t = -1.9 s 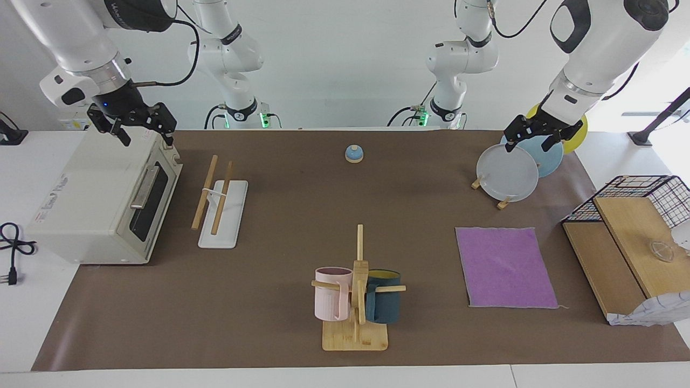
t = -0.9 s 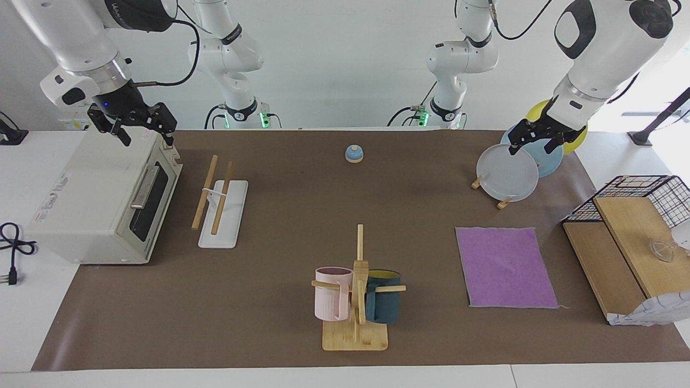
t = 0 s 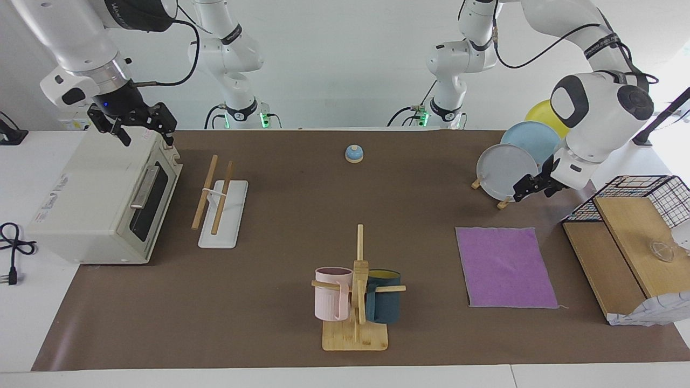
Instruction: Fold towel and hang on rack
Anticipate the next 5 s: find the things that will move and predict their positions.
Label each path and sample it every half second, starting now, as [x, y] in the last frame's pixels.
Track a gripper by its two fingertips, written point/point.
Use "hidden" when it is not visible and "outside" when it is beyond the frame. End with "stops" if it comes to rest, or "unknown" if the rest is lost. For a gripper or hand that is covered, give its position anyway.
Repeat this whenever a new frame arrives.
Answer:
purple and grey towel: [505, 267] [505, 267] [505, 267] [505, 267] [505, 267] [505, 267] [505, 267] [505, 268] [503, 268] [488, 263] [464, 256]
robot's left gripper: [518, 198]/[547, 193] [524, 219]/[550, 212] [523, 230]/[547, 223] [520, 238]/[542, 230] [526, 237]/[543, 232] [529, 237]/[538, 234] [533, 236]/[534, 236] [535, 238]/[535, 238] [531, 233]/[531, 233] [469, 218]/[469, 218] [445, 216]/[446, 216]

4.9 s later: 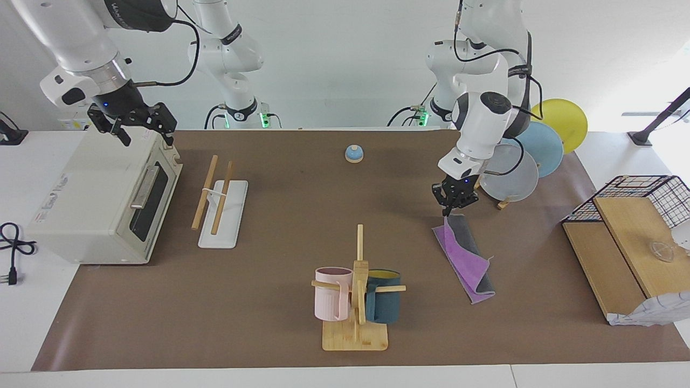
purple and grey towel: [465, 257] [463, 255] [463, 254] [463, 254] [463, 254] [463, 254] [463, 254] [464, 251] [460, 224] [452, 193] [431, 170]
robot's left gripper: [445, 216]/[445, 216] [438, 214]/[457, 217] [462, 219]/[491, 221] [458, 225]/[485, 227] [456, 237]/[481, 238] [455, 236]/[477, 238] [458, 235]/[470, 236] [462, 233]/[463, 233] [466, 213]/[467, 213] [457, 178]/[458, 178] [442, 149]/[443, 149]

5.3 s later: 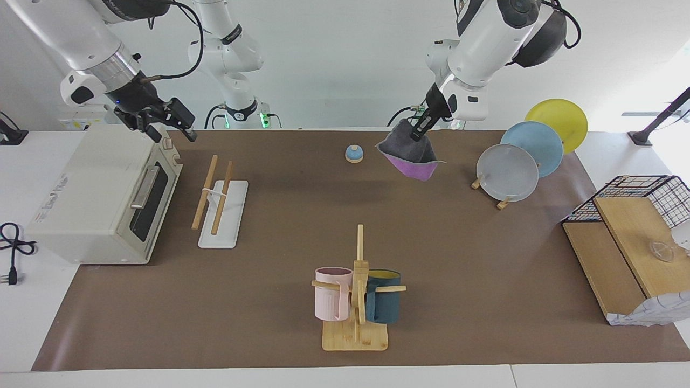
purple and grey towel: [409, 151] [385, 145] [363, 142] [349, 139] [349, 140] [350, 141] [350, 141] [348, 142] [337, 144] [321, 146] [265, 172]
robot's left gripper: [416, 139]/[416, 139] [392, 133]/[393, 132] [361, 127]/[362, 127] [353, 125]/[353, 125] [351, 126]/[351, 125] [349, 124]/[349, 124] [346, 123]/[346, 122] [344, 125]/[347, 119] [349, 135]/[359, 115] [398, 161]/[408, 142] [451, 175]/[464, 161]
robot's right gripper: [158, 140]/[192, 139] [233, 119]/[250, 132] [311, 110]/[315, 132] [327, 109]/[330, 131] [339, 111]/[342, 132] [344, 120]/[345, 132] [345, 128]/[345, 128] [345, 128]/[345, 128] [339, 131]/[339, 131] [315, 139]/[315, 139] [261, 161]/[262, 161]

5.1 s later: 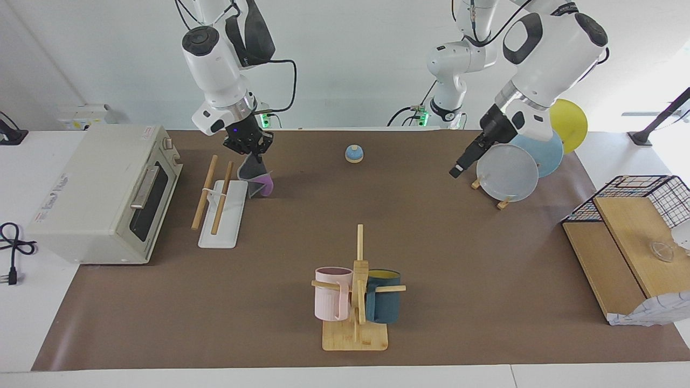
purple and grey towel: [256, 177] [249, 183] [240, 190] [223, 190] [212, 189] [212, 189] [211, 189] [214, 190] [221, 190] stops
robot's left gripper: [459, 176]/[472, 163] [494, 178]/[516, 170] [498, 171]/[528, 167] [502, 148]/[537, 149] [488, 150]/[523, 153] [491, 152]/[526, 154] [493, 155]/[528, 155] [494, 155]/[529, 155] [494, 155]/[529, 155] stops
robot's right gripper: [256, 162]/[257, 162] [247, 167]/[248, 167] [227, 174]/[228, 173] [204, 176]/[205, 176] [195, 175]/[196, 175] [190, 178]/[191, 178] [190, 179]/[191, 178] [182, 179]/[199, 179] [165, 172]/[200, 171] [151, 153]/[188, 153] [144, 129]/[182, 129]

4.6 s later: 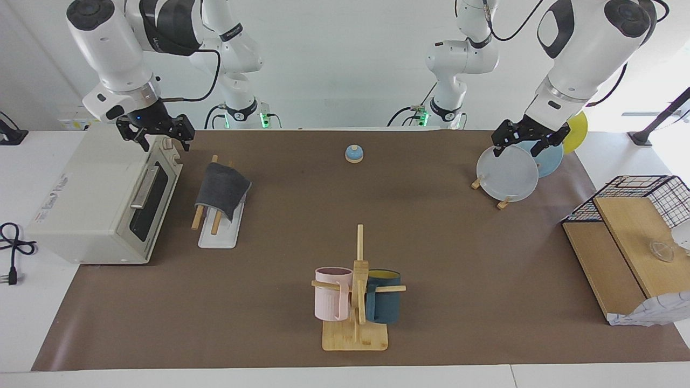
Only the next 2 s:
robot's right gripper: [148, 148]/[186, 148] [142, 127]/[181, 127] [145, 138]/[184, 137] [145, 144]/[184, 143] [145, 143]/[184, 144]

